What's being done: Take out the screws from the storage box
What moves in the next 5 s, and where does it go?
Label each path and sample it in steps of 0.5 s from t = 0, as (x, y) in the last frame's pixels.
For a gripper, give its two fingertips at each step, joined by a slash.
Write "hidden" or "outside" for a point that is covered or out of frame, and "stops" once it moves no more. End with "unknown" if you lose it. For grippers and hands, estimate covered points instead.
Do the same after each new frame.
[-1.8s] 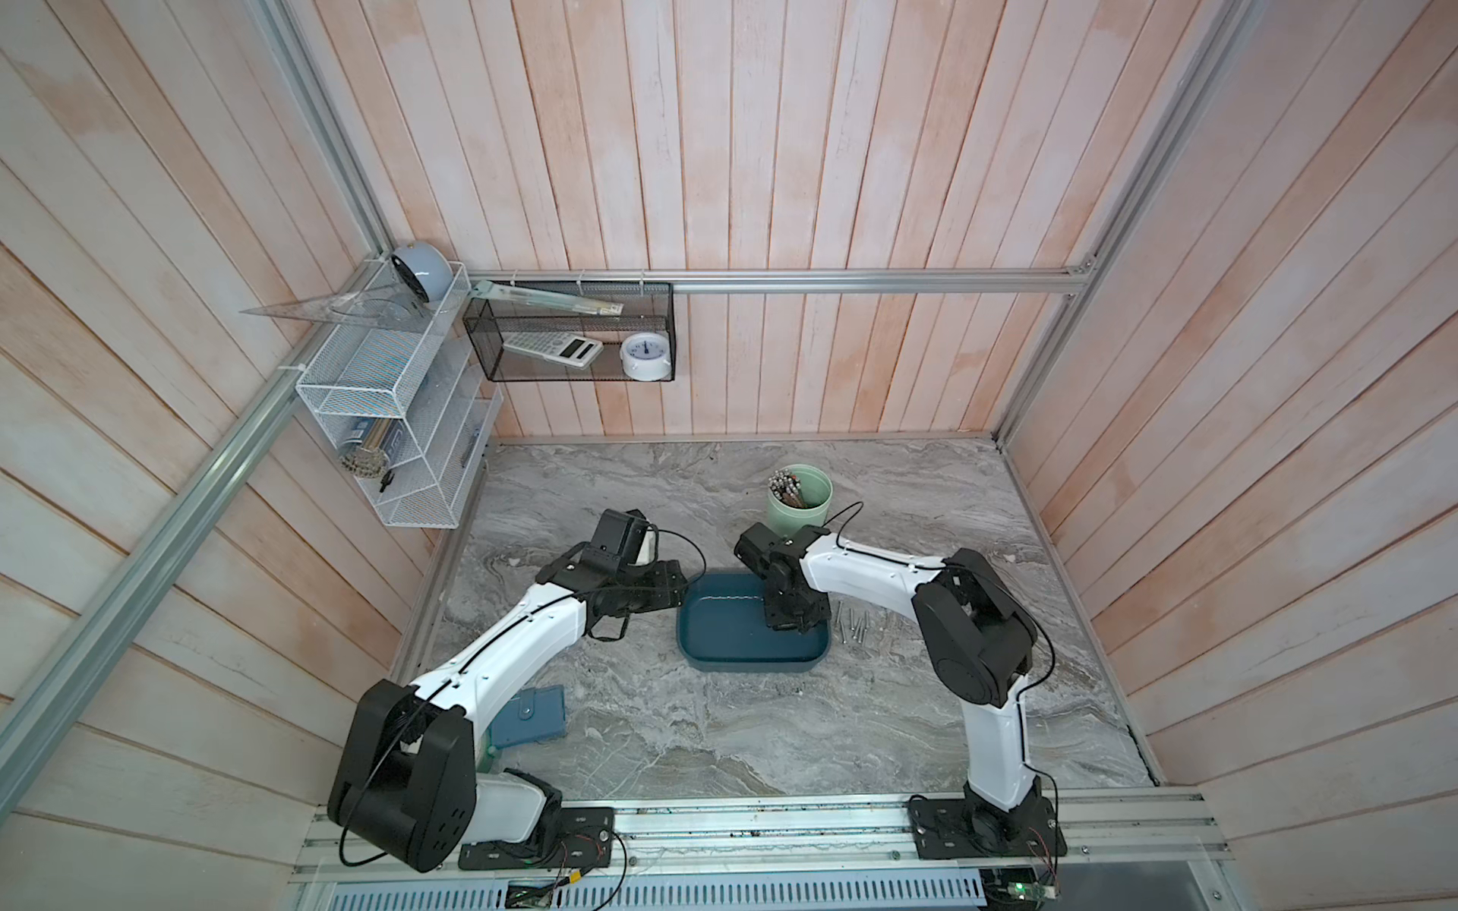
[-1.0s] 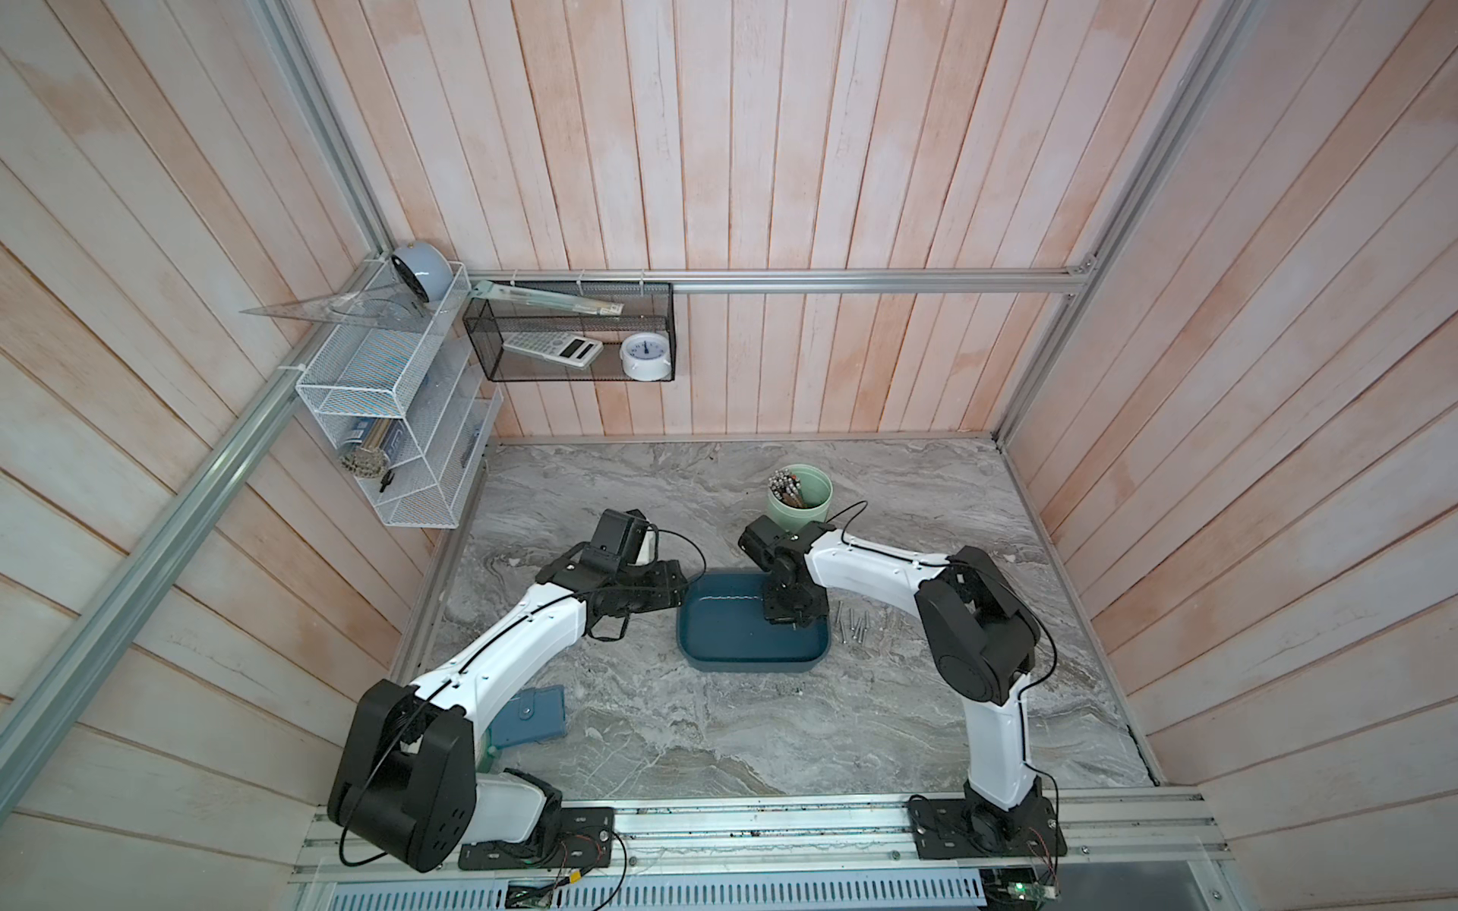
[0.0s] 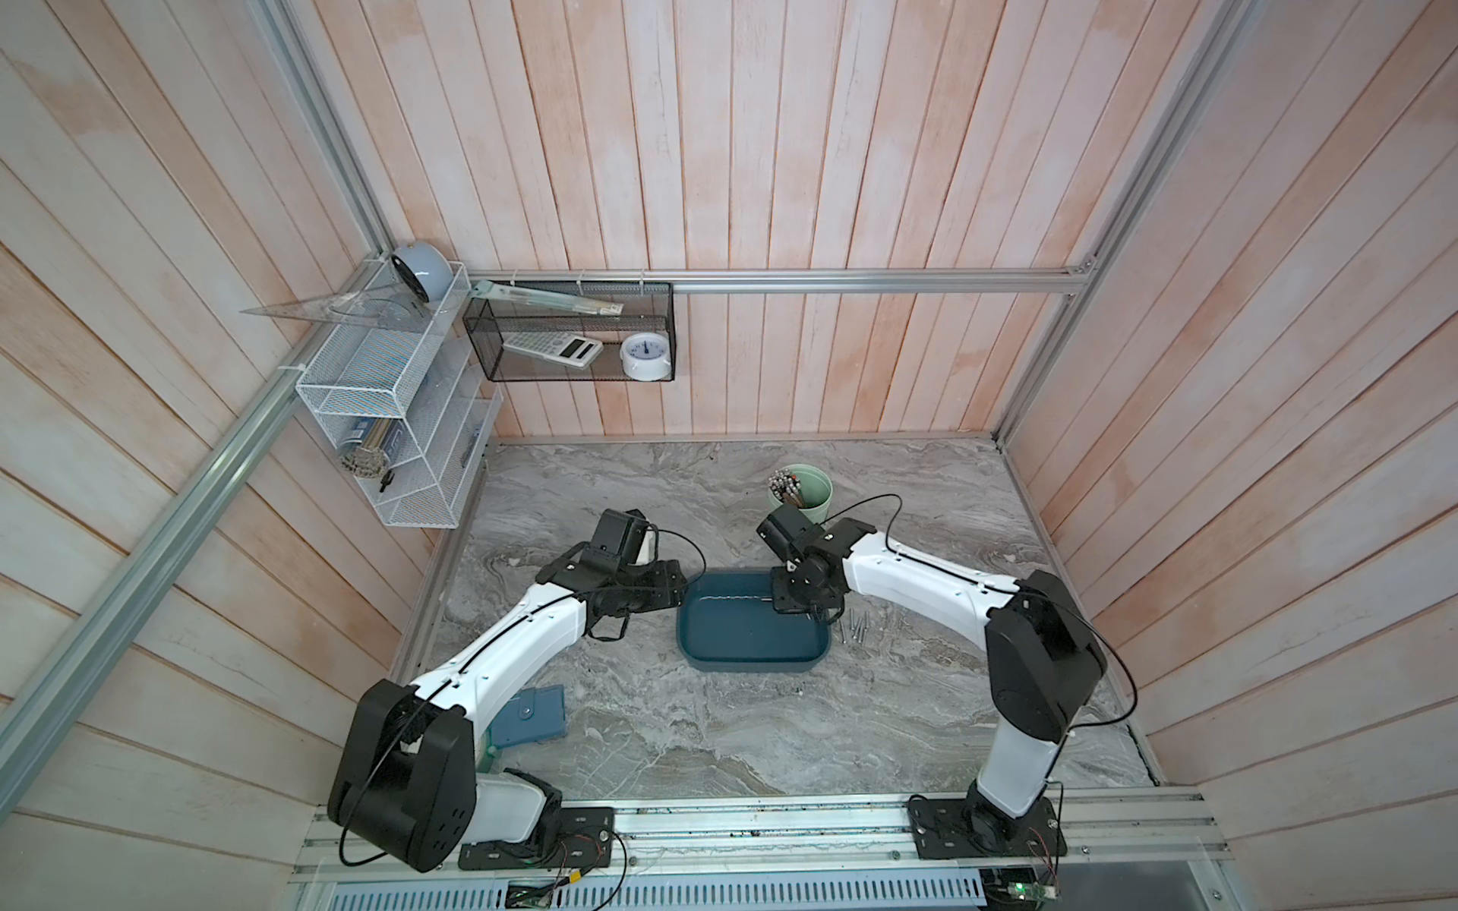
robot's right gripper: (791, 602)/(795, 602) (866, 599)/(870, 600) (849, 620)/(853, 621) (844, 625)/(850, 626) (845, 619)/(855, 621) (810, 595)/(820, 596) (787, 605)/(797, 604) (796, 617)/(807, 614) stops

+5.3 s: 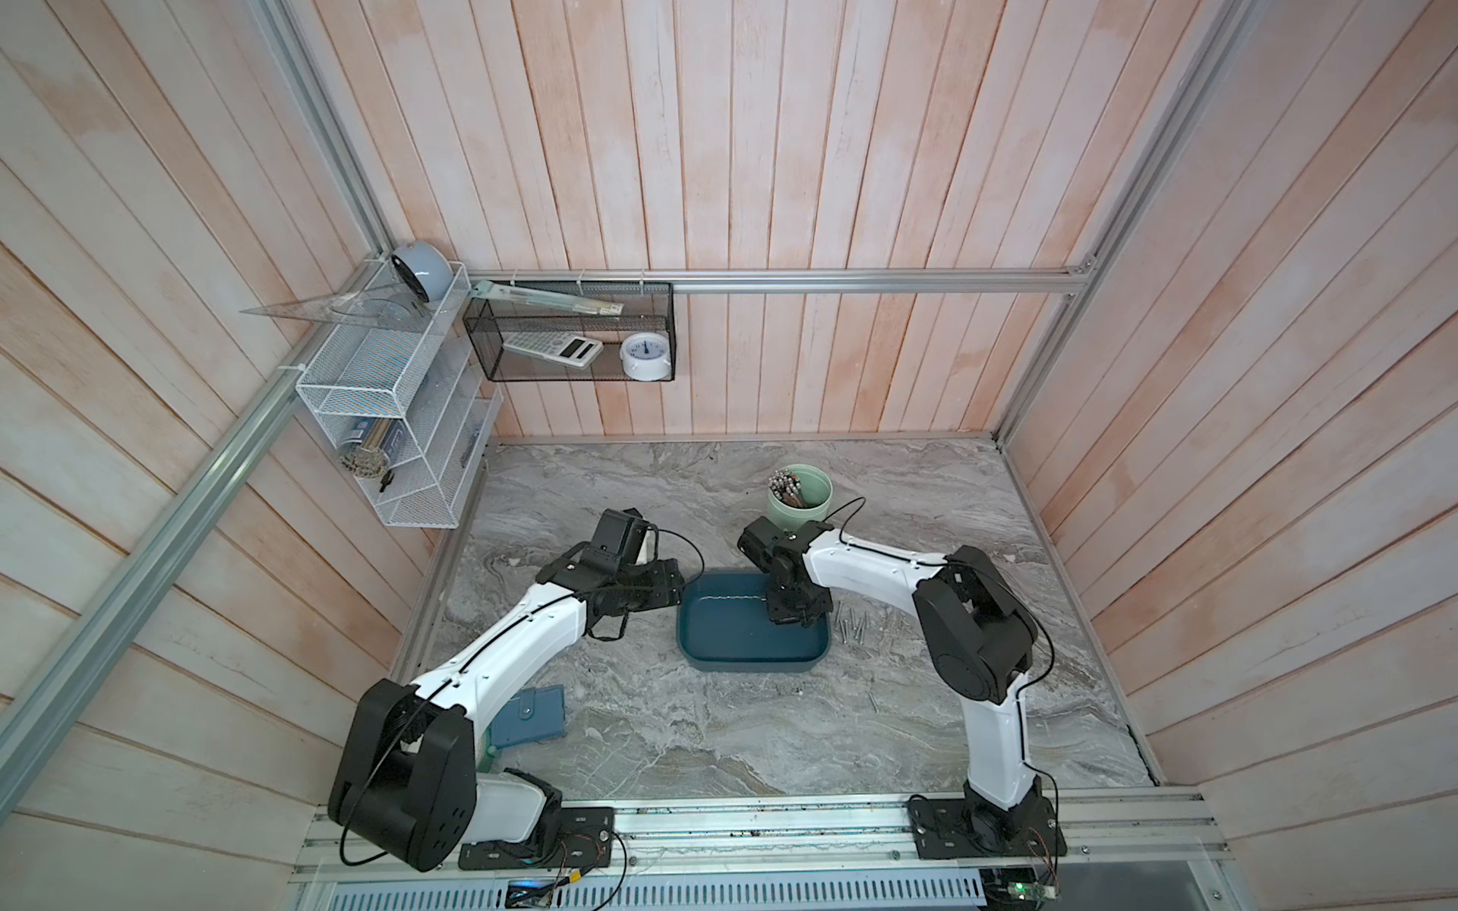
robot's right gripper: (796, 616)/(801, 615) (794, 606)/(799, 606) (817, 590)/(821, 591) (870, 599)/(874, 600) (849, 629)/(854, 630) (847, 630)/(857, 632) (831, 596)/(843, 598) (764, 597)/(779, 597) (767, 597)/(784, 599) stops

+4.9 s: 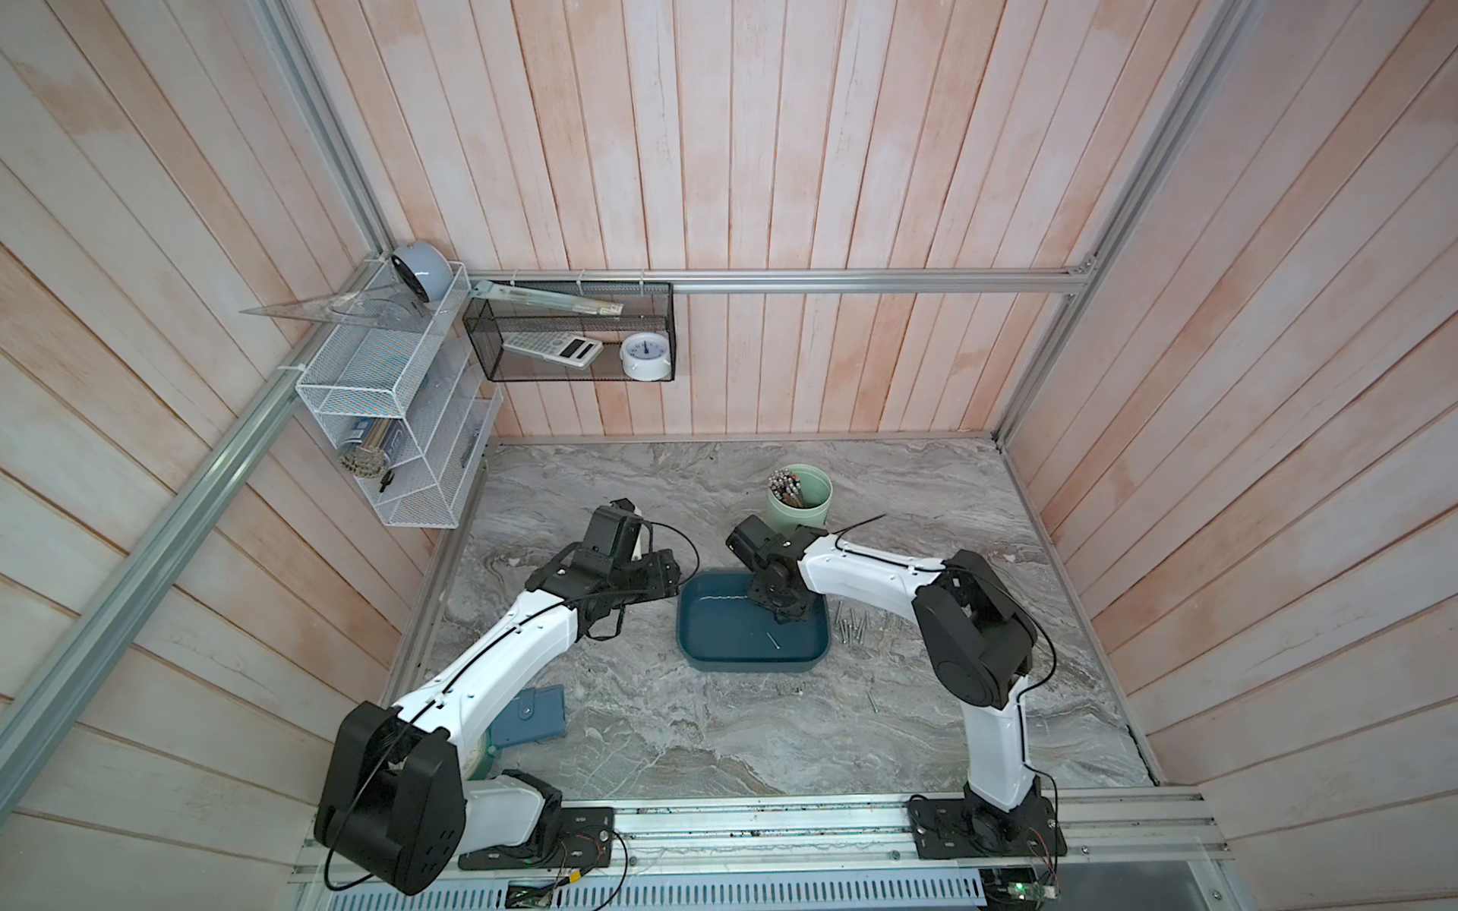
robot's right gripper: (771, 598)/(790, 606) (769, 595)/(787, 603) (771, 594)/(788, 603) (765, 586)/(783, 596) (767, 591)/(788, 603) (772, 595)/(782, 600) (767, 598)/(772, 599) (739, 584)/(743, 585) (781, 581)/(786, 581) (871, 605)/(875, 606) (853, 627)/(857, 627)

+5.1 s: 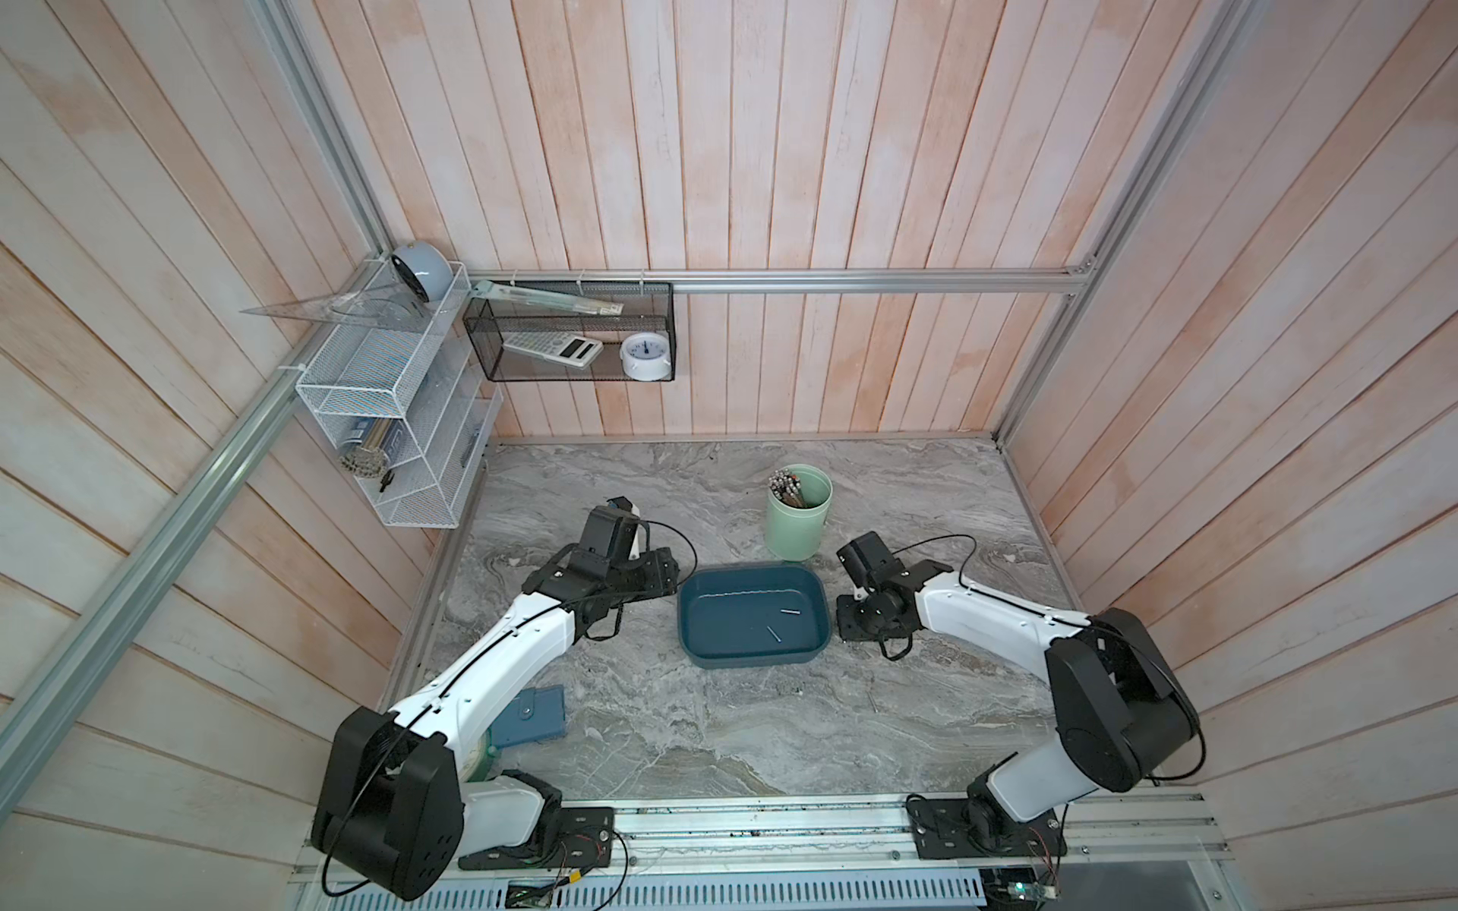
robot's right gripper: (852, 628)/(856, 628) (849, 624)/(853, 624) (845, 620)/(856, 620) (837, 599)/(857, 601) (812, 585)/(833, 588) (804, 592)/(819, 594) (805, 601)/(819, 602) (806, 616)/(810, 616) (811, 635)/(815, 636) stops

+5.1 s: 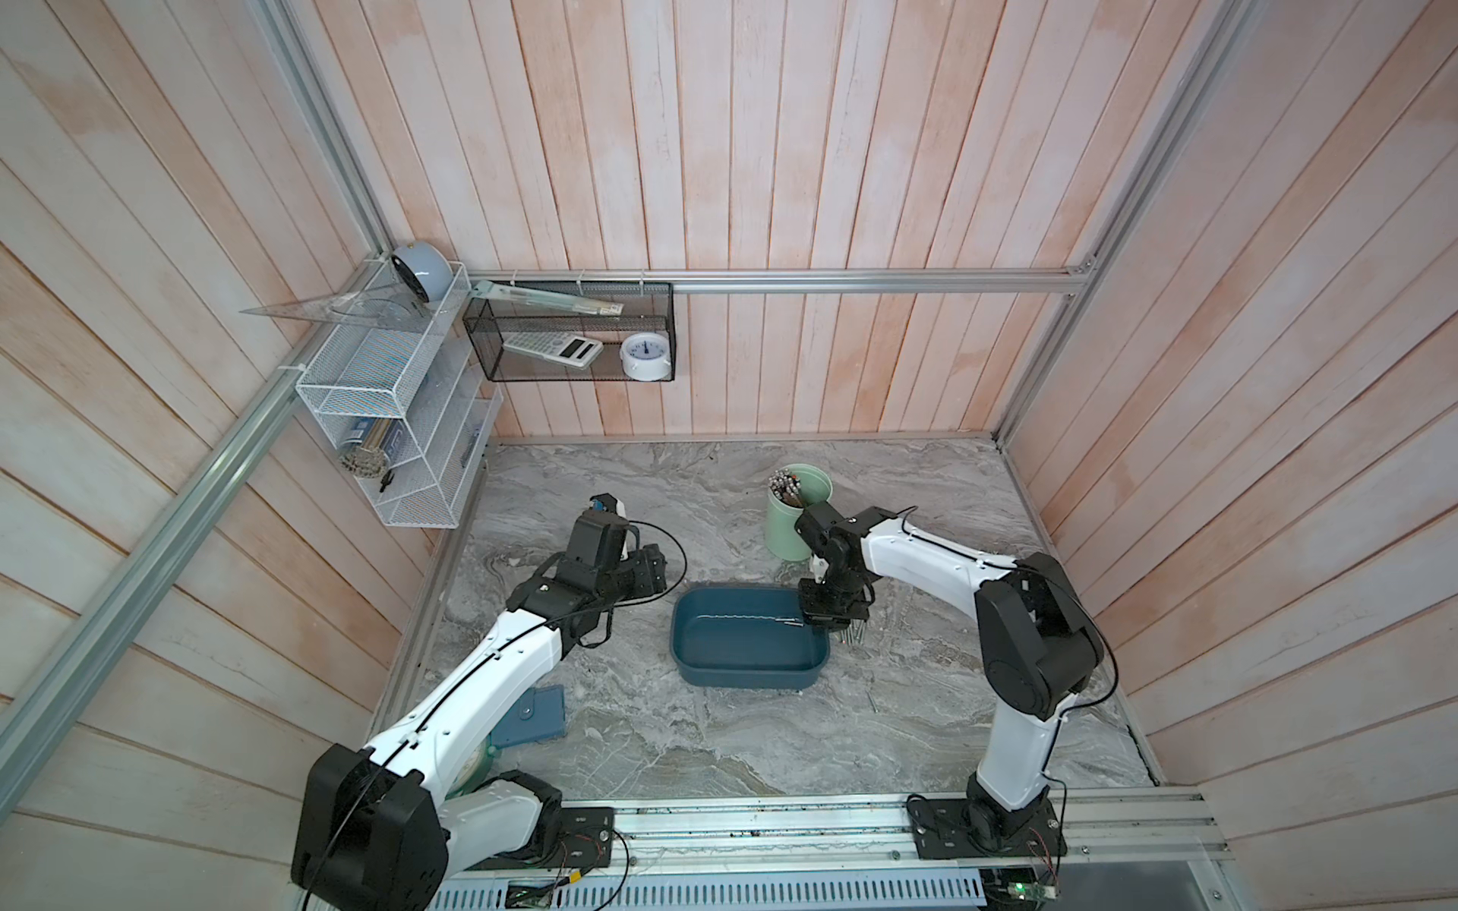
robot's right gripper: (814, 632)/(818, 632) (811, 620)/(823, 621) (852, 573)/(910, 582) (906, 558)/(960, 580) (800, 580)/(822, 571) (788, 611)/(797, 605) (780, 627)/(791, 620) stops

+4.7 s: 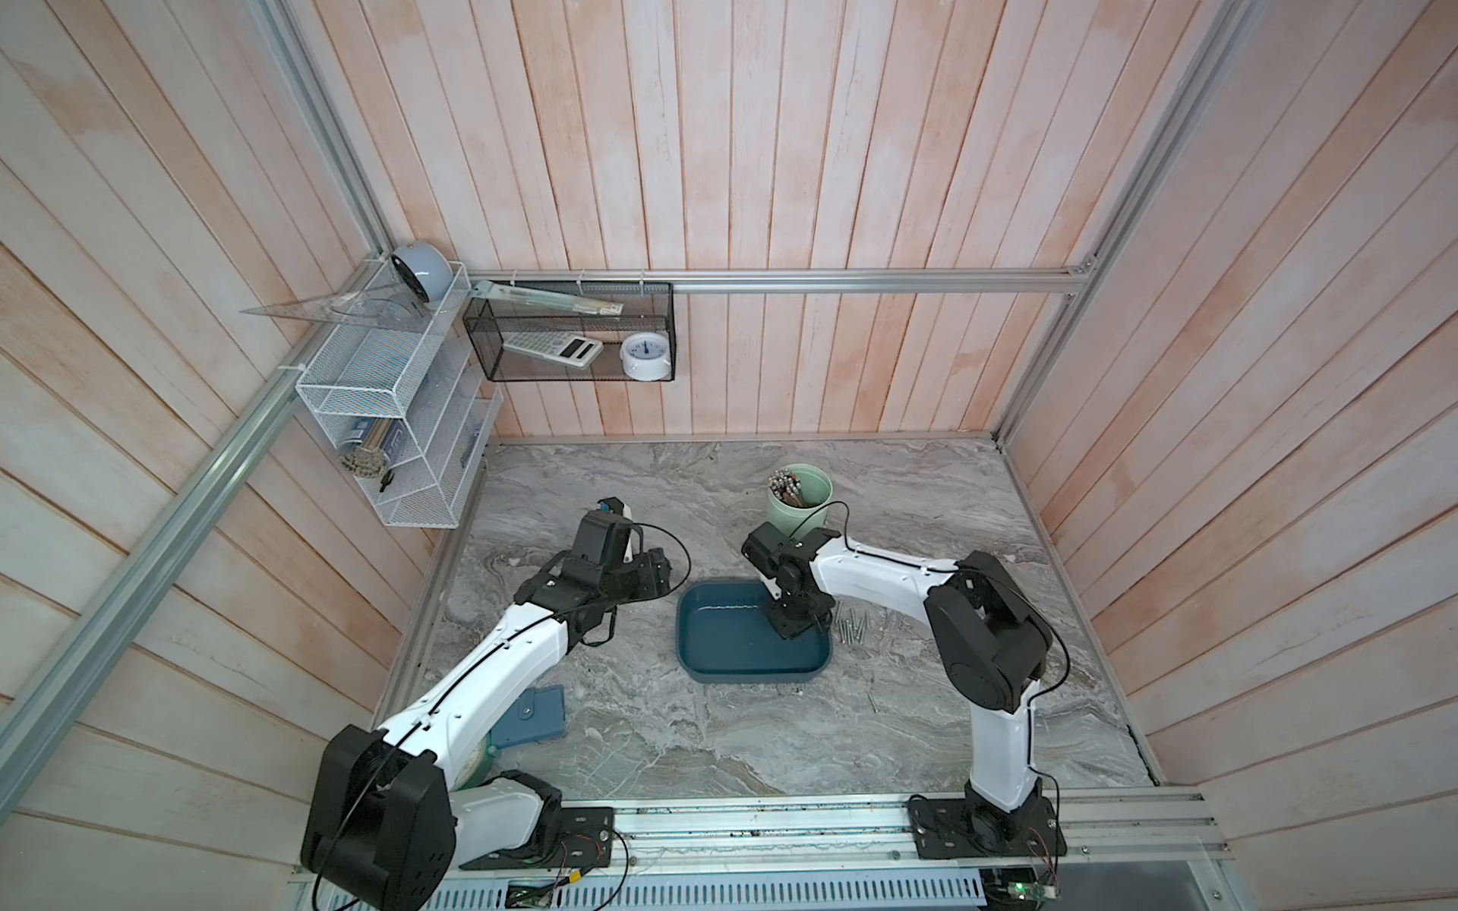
small silver screw: hidden hidden (774, 645) (756, 651) (734, 649) (724, 635) (717, 622) (716, 625) stops
robot's right gripper: (789, 629)/(801, 621) (789, 629)/(794, 626) (782, 615)/(786, 613) (776, 616)/(790, 608) (774, 623)/(793, 612) (778, 621)/(796, 610) (780, 618)/(798, 609) (776, 617)/(783, 613) (773, 617)/(778, 614) (772, 621)/(776, 619) (776, 601)/(779, 599)

